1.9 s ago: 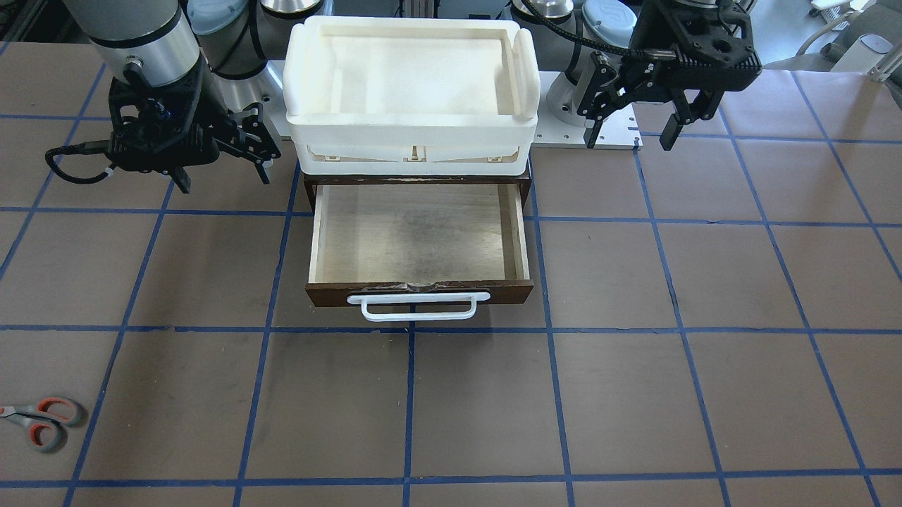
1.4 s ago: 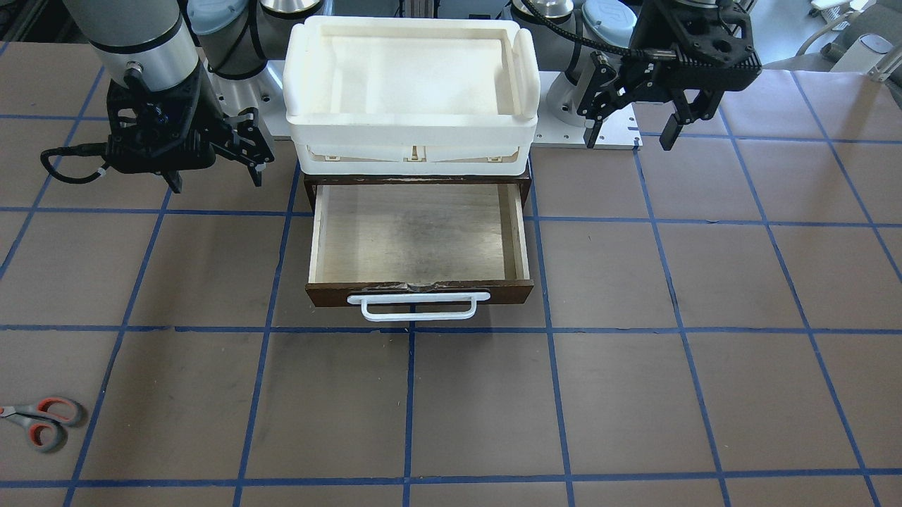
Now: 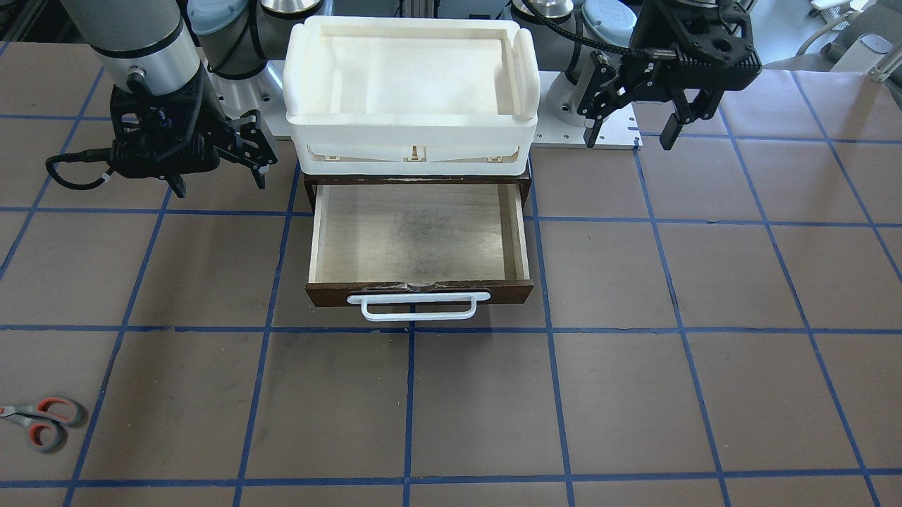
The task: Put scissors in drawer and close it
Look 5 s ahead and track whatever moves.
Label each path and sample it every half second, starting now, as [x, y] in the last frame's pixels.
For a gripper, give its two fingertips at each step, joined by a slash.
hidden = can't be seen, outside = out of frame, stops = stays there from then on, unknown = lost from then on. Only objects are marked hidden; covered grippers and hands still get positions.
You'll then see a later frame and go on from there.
left gripper: [182, 197]/[262, 187] [143, 224]/[223, 203] [103, 251]/[185, 219] [56, 286]/[130, 247] [0, 341]/[49, 301] [0, 375]/[42, 330] [0, 408]/[34, 360] [0, 432]/[33, 379] [1, 444]/[40, 387] [1, 440]/[29, 395] [0, 433]/[14, 404]

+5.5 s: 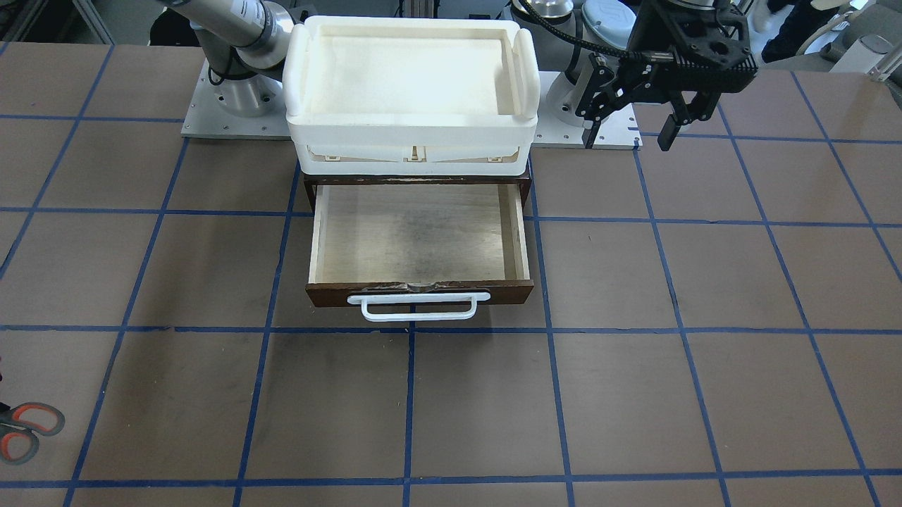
orange and grey scissors: [7, 425] [104, 381] [200, 337] [297, 293] [370, 264] [401, 250] [408, 243] [413, 239] [414, 245] stops
left gripper: [0, 425]/[0, 411] [94, 384]/[95, 370] [188, 342]/[189, 329] [281, 300]/[284, 288] [365, 272]/[366, 260] [400, 259]/[400, 246] [406, 254]/[405, 241] [412, 252]/[410, 237] [414, 259]/[412, 243] [385, 264]/[401, 244] [329, 269]/[379, 241]
right gripper: [588, 148]/[664, 151] [587, 148]/[663, 151] [587, 148]/[663, 151] [586, 148]/[662, 151] [586, 147]/[662, 150] [586, 146]/[662, 149] [586, 146]/[662, 148] [586, 145]/[662, 148] [585, 147]/[661, 150] [584, 158]/[661, 162] [581, 178]/[660, 182]

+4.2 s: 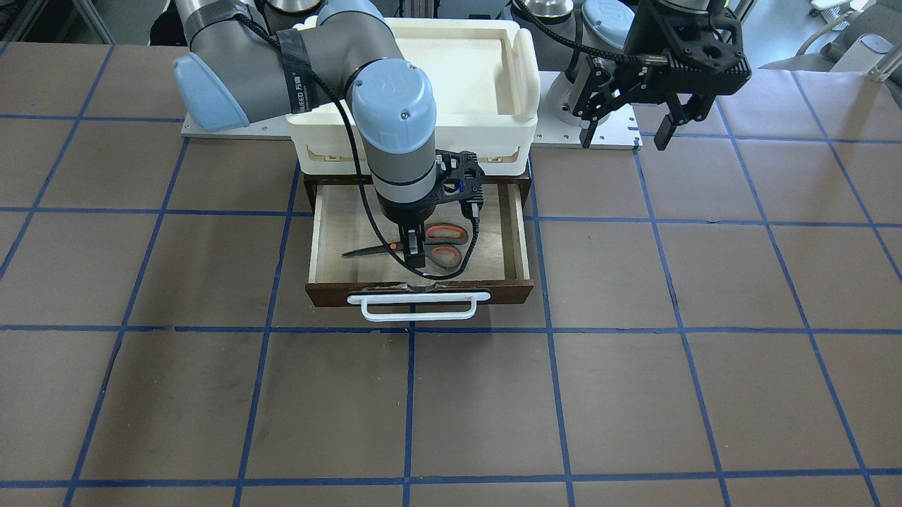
left gripper: [414, 262]/[413, 245] [358, 266]/[391, 242] [302, 271]/[369, 240] [220, 263]/[299, 241] [164, 247]/[248, 235] [149, 228]/[236, 218] [141, 217]/[229, 209] stops
right gripper: [585, 148]/[661, 151] [582, 168]/[660, 171] [580, 188]/[660, 192] [556, 266]/[640, 270] [525, 335]/[594, 338] [492, 376]/[521, 377] [466, 388]/[477, 388] [446, 375]/[458, 375] [427, 363]/[438, 363] [424, 347]/[436, 347] [427, 330]/[438, 330]

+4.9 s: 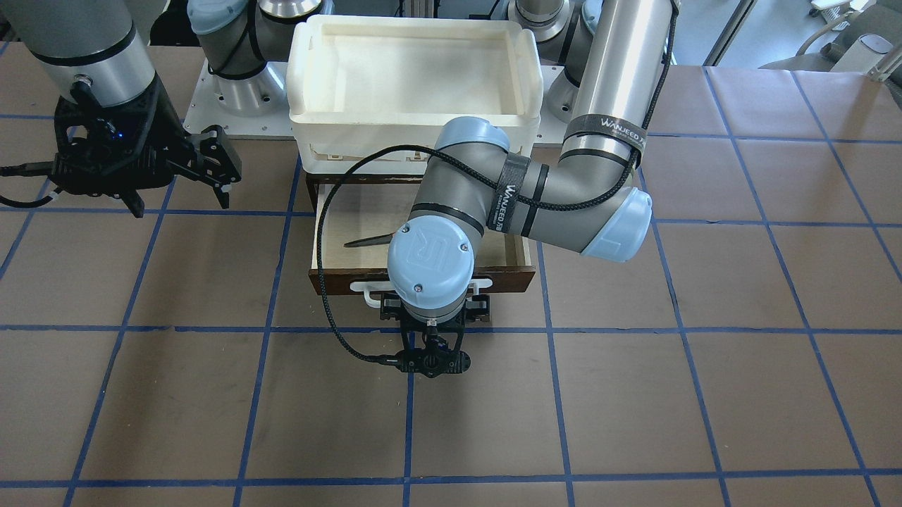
orange and grey scissors: [416, 238] [416, 228] [417, 219] [417, 215] [416, 214] [416, 212] [416, 211] [416, 210] hidden hidden hidden
wooden drawer with white handle: [421, 235] [422, 226] [423, 217] [422, 215] [422, 213] [421, 212] [421, 211] [421, 209] [421, 203] [420, 195] [419, 187]
right gripper: [426, 332]/[437, 332] [431, 319]/[442, 319] [436, 307]/[447, 307] [436, 307]/[448, 307] [436, 311]/[447, 311] [433, 311]/[444, 311] [426, 303]/[438, 303] [420, 295]/[431, 295] [417, 284]/[428, 284] [416, 271]/[428, 271] [416, 258]/[427, 258]

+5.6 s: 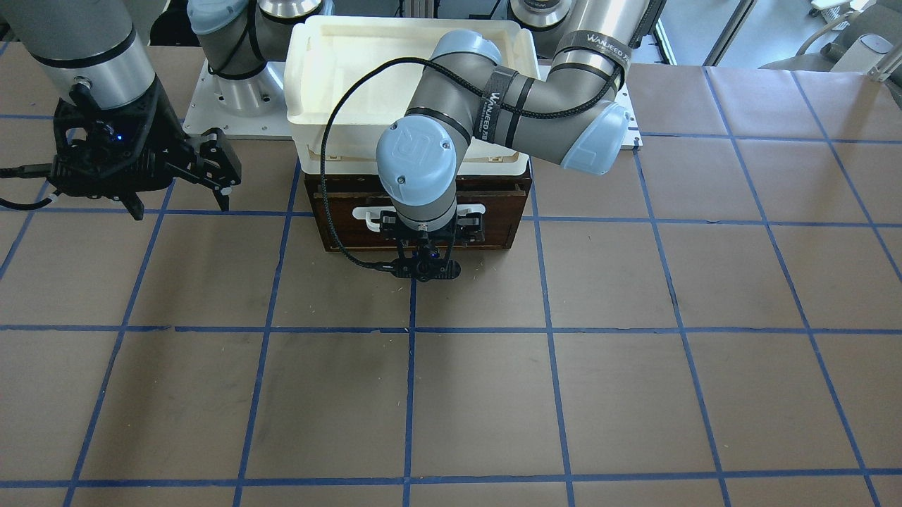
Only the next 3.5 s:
right gripper: [419, 248]/[430, 248] [420, 244]/[431, 244] [422, 240]/[434, 240] [431, 238]/[447, 239] [442, 237]/[463, 239] [493, 213]/[532, 214] [549, 187]/[606, 187] [604, 160]/[680, 159]

